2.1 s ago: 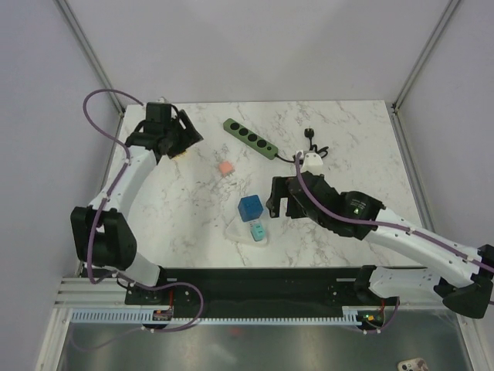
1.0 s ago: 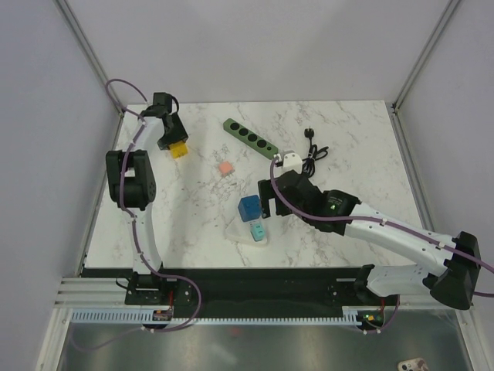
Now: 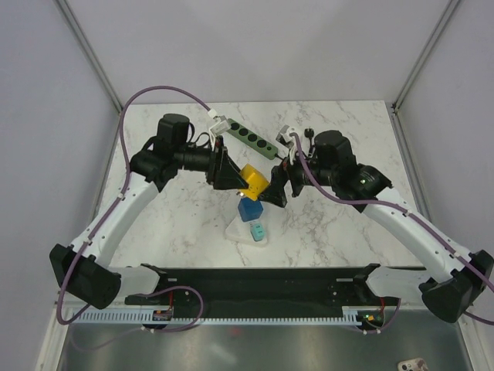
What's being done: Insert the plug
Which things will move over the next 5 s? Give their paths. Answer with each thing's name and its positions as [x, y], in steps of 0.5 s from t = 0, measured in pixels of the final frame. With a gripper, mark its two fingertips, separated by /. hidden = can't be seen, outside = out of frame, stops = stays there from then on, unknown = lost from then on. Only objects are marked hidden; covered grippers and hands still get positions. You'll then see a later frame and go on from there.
yellow cube adapter: [253, 182] [252, 195] [250, 199] [250, 201] [250, 203] [250, 201] [251, 188] [255, 163] [263, 147] [268, 140] [267, 131]
robot's left gripper: [244, 176]/[249, 185] [245, 189]/[243, 202] [246, 190]/[244, 202] [247, 193]/[245, 204] [247, 194]/[244, 205] [247, 196]/[244, 206] [249, 173]/[252, 185] [195, 148]/[220, 146] [186, 158]/[208, 152] [200, 145]/[218, 139] [204, 134]/[220, 128]
robot's right gripper: [259, 196]/[272, 177] [258, 213]/[263, 195] [252, 209]/[257, 194] [252, 208]/[255, 193] [252, 208]/[254, 196] [249, 210]/[251, 199] [249, 193]/[257, 184] [251, 164]/[268, 165] [255, 134]/[271, 142] [270, 142]/[285, 147] [269, 126]/[283, 129]

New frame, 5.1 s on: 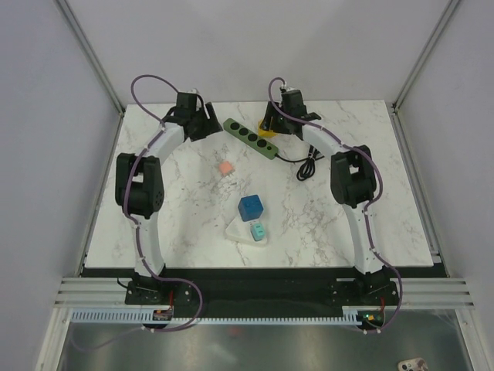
yellow cube adapter: [267, 128] [249, 131] [249, 140] [269, 142] [263, 155] [261, 159] [261, 160] [260, 160] [259, 159] [258, 158] hidden
small pink plug: [225, 168] [225, 168] [224, 172] [224, 179] stops
green power strip: [251, 138] [244, 148] [241, 162] [242, 168] stops
robot's left gripper: [206, 136]/[221, 129] [199, 139]/[213, 131] [204, 155]/[214, 149] [202, 162]/[215, 155] [199, 176]/[212, 170] [196, 173]/[210, 167] stops
robot's right gripper: [263, 127]/[277, 129] [246, 133]/[257, 132] [243, 149]/[253, 145] [262, 138]/[278, 137] [254, 156]/[271, 155] [253, 156]/[269, 155] [253, 158]/[269, 157] [252, 160]/[269, 160] [252, 155]/[268, 155] [253, 156]/[269, 157] [254, 158]/[270, 161]

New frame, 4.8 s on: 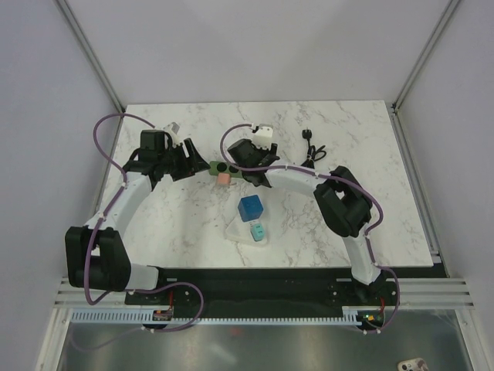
robot's left gripper: [194, 172]/[209, 166] [194, 173]/[208, 167] [194, 174]/[208, 168] [191, 172]/[206, 166] [189, 171]/[204, 165] [187, 171]/[202, 165] [185, 168]/[202, 161] [185, 169]/[201, 162] [189, 173]/[205, 166] [207, 180]/[224, 177] [210, 184]/[227, 183]
robot's right gripper: [254, 158]/[270, 160] [254, 158]/[270, 162] [254, 158]/[270, 162] [253, 159]/[269, 164] [252, 162]/[268, 164] [251, 163]/[267, 163] [246, 168]/[267, 166] [237, 160]/[261, 156] [248, 159]/[254, 158] [243, 156]/[259, 153] [248, 156]/[271, 152]

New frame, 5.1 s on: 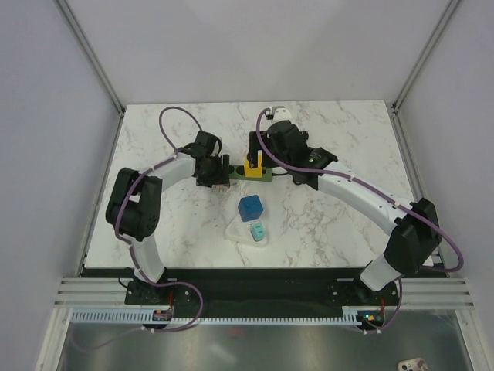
small pink plug: [222, 183] [225, 179] [231, 164] [236, 147] [236, 141] [241, 153] [247, 168] [245, 175] [241, 182] stops
robot's left gripper: [212, 185]/[229, 185] [220, 185]/[229, 184] [233, 150]/[240, 146] [235, 154]/[239, 147] [235, 152]/[238, 142] [237, 166]/[245, 160] [236, 172]/[242, 176] [239, 175]/[240, 177] [241, 177]/[241, 179] [242, 179]/[242, 182] [242, 181]/[242, 185]
robot's right gripper: [249, 156]/[272, 153] [250, 165]/[272, 162] [237, 174]/[255, 166] [232, 157]/[248, 149] [232, 148]/[237, 146] [245, 150]/[251, 147] [249, 174]/[252, 170] [244, 182]/[246, 178] [241, 189]/[242, 184] stops

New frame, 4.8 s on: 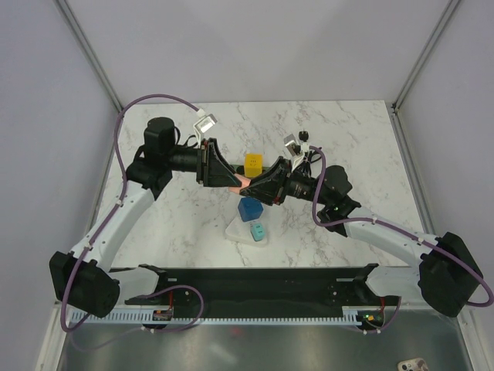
small pink plug: [240, 184] [240, 185] [235, 164] [219, 162] [216, 161] [216, 161] [216, 162] [216, 162] [216, 162] [216, 163] hidden
robot's left gripper: [242, 180]/[242, 184] [242, 183]/[241, 185] [236, 151]/[239, 155] [217, 158]/[218, 164] [216, 157]/[216, 163] [218, 159]/[218, 165] [217, 160]/[217, 166] [220, 161]/[219, 166] [220, 161]/[219, 167] [220, 162]/[219, 168] [220, 157]/[218, 173]
robot's right gripper: [241, 190]/[242, 185] [242, 190]/[243, 186] [261, 187]/[270, 173] [272, 190]/[285, 177] [269, 190]/[283, 177] [268, 190]/[283, 177] [268, 190]/[283, 177] [272, 190]/[286, 177] [274, 191]/[289, 177] stops

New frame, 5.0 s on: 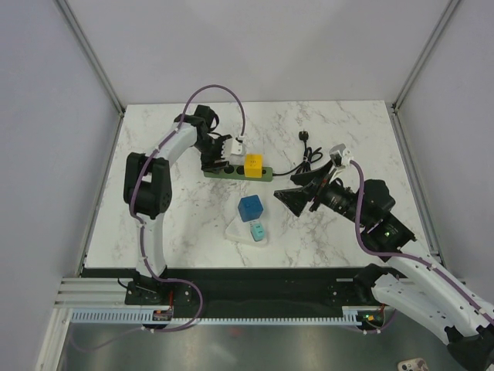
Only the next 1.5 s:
robot's left gripper: [220, 157]/[218, 174] [227, 131]/[230, 155] [211, 153]/[225, 178] [200, 172]/[218, 186]
robot's right gripper: [276, 191]/[291, 176] [279, 190]/[296, 179] [298, 181]/[322, 181] [314, 178]/[338, 182]

